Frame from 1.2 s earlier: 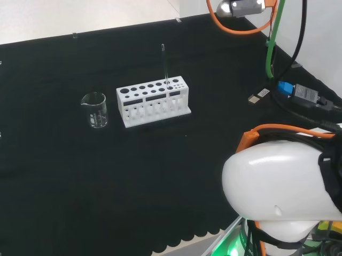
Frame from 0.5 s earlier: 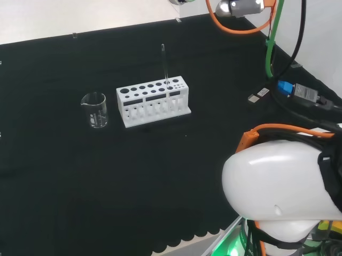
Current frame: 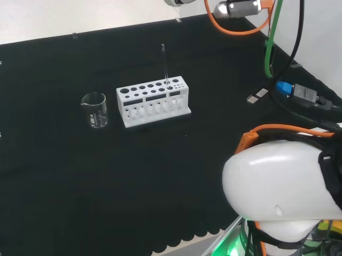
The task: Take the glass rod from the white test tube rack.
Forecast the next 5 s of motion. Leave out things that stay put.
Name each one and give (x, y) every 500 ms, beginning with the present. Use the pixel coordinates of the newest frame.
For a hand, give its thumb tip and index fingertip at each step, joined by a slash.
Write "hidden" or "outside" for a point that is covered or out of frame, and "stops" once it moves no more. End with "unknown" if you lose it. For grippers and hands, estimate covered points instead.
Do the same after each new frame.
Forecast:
robot hand: outside outside outside outside outside (149, 15)/(153, 0) (151, 22)/(154, 4) (150, 28)/(153, 10) (153, 38)/(157, 21) (158, 50)/(160, 34) (158, 56)/(160, 43)

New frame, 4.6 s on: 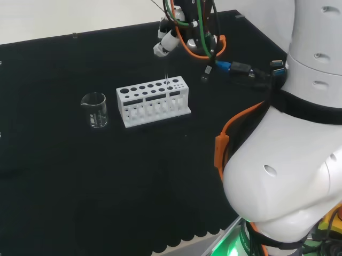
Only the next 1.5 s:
robot hand: (158, 52)/(161, 36) (157, 57)/(160, 44) (160, 57)/(160, 49) (166, 53)/(162, 49)

